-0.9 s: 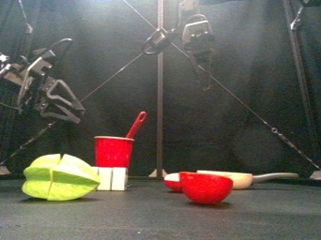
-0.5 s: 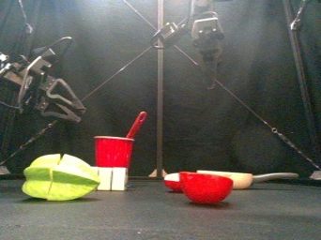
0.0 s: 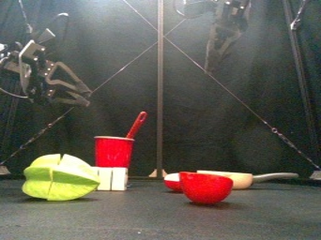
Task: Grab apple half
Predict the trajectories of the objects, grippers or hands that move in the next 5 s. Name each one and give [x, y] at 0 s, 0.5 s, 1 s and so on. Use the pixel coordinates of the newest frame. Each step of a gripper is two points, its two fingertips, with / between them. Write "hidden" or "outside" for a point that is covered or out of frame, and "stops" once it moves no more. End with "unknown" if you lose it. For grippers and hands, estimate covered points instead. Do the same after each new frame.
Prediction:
red apple half: [180, 182] [180, 182] [180, 182] [179, 182] [176, 181] [173, 180] [169, 179] [166, 180] [163, 181] [161, 176] [160, 168]
robot's left gripper: [82, 106]/[86, 93] [87, 94]/[85, 80] [90, 85]/[85, 71] [92, 86]/[86, 72] [97, 86]/[92, 73] stops
robot's right gripper: [208, 60]/[206, 69] [215, 54]/[210, 65] [223, 57]/[215, 70] [219, 95]/[210, 105] [200, 115]/[191, 126] [186, 153]/[180, 157] [182, 173]/[177, 173] [175, 175]/[171, 174] [168, 177]/[165, 176] [168, 179]/[165, 178] [171, 173]/[168, 172]

